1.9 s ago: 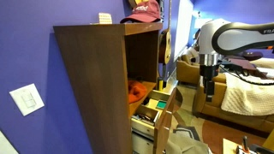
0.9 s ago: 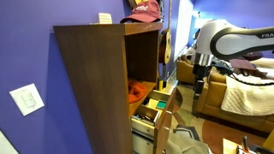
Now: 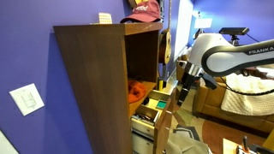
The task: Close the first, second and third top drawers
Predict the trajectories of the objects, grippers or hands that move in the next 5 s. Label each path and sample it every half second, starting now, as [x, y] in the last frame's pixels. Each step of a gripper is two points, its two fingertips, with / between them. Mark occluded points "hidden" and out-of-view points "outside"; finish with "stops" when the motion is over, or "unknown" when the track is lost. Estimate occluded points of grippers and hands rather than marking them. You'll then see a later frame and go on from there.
shallow wooden drawer with dividers: [154, 113] [152, 112] [148, 111] [144, 110] [142, 110] stops
wooden drawer with black bag: [154, 130] [154, 130] [154, 130] [154, 130] [154, 130] [154, 130] [154, 130] [154, 130] [151, 129] [147, 128] [144, 126]
gripper: [182, 96]/[179, 104] [174, 97]/[169, 104] [166, 96]/[160, 103] [160, 95]/[153, 101] [163, 98]/[156, 105] [177, 108]/[174, 116] [183, 115]/[180, 124] [178, 116]/[174, 125] [173, 117]/[168, 125] [167, 114]/[160, 122] [162, 111]/[154, 118]

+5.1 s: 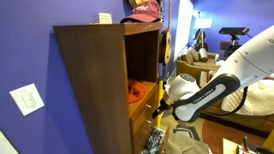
wooden drawer with patterned clothes: [155, 145] [155, 145] [155, 145] [155, 145] [155, 145] [155, 145] [154, 144] [152, 144] [151, 144] [149, 144] [148, 144]
gripper: [161, 111]/[154, 118] [163, 113]/[155, 119] [178, 123]/[172, 131] [184, 127]/[178, 135] [184, 129]/[178, 137] [183, 137]/[175, 143] [176, 139]/[167, 142] [172, 139]/[163, 142] [166, 134]/[157, 137] [165, 134]/[156, 136] [170, 137]/[161, 141]

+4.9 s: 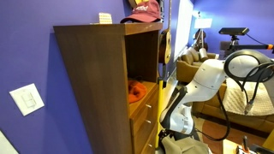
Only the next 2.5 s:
gripper: [169, 137]/[161, 140] [176, 138]/[169, 143] [188, 128]/[184, 136] [192, 112]/[189, 121] [196, 99]/[192, 108] [197, 89]/[192, 98]

